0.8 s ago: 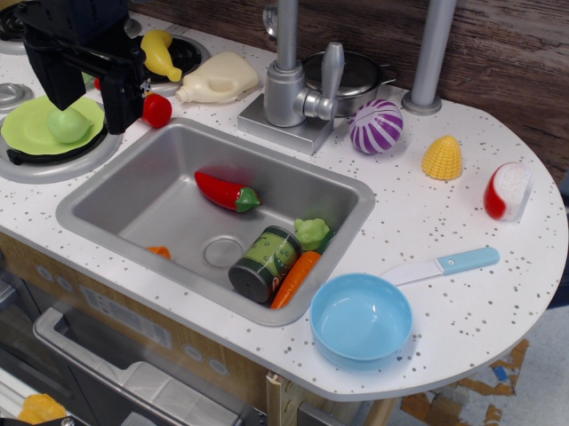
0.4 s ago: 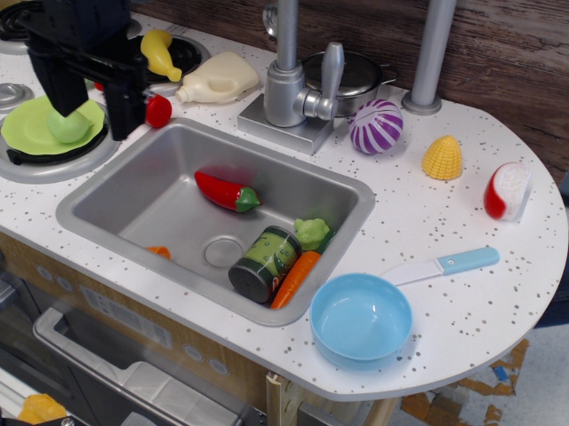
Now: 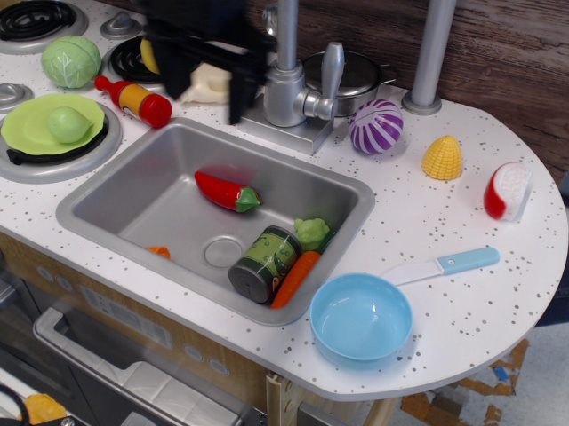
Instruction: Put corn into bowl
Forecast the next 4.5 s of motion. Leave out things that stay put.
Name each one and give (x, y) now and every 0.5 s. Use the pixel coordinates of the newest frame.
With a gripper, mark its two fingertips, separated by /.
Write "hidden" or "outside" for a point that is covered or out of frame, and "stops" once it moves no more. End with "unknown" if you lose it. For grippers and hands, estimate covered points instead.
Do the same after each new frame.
yellow toy corn: (442, 159) (442, 159) (442, 159) (442, 159) (441, 159) (439, 158) (439, 159) (419, 113) (370, 167) (360, 235)
black gripper: (175, 98)/(234, 122) (315, 116)/(376, 139) (385, 127)/(444, 147) (409, 134)/(467, 148) (412, 145)/(465, 157) (414, 157)/(461, 168) (417, 165)/(458, 174) (395, 119)/(439, 132) (345, 172)/(393, 186) (332, 241)/(384, 255)

